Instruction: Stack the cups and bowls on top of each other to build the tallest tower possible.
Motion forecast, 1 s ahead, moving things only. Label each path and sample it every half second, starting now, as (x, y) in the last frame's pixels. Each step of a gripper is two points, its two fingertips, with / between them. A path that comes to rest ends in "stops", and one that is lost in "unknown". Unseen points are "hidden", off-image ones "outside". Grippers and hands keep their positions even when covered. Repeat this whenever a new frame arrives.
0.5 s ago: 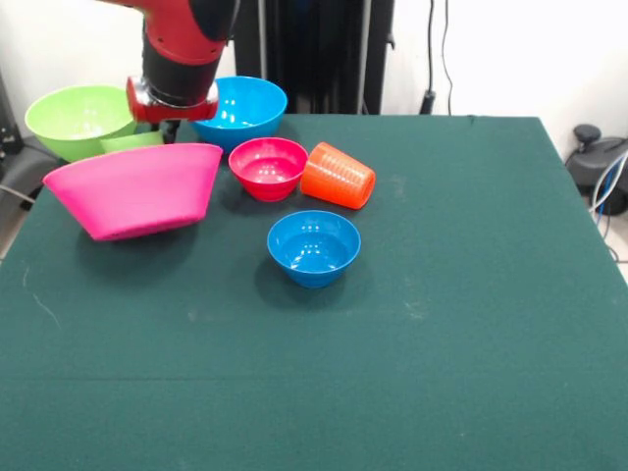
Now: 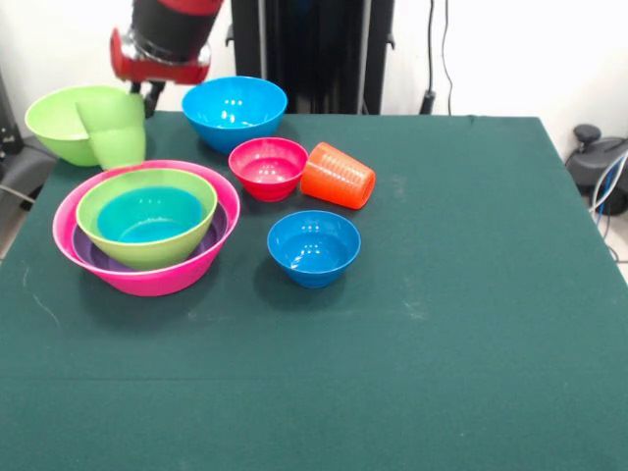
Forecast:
green cup: (114, 131) (97, 93) (102, 96)
gripper: (150, 124)/(150, 124) (132, 84)/(132, 84) (135, 84)/(135, 84)

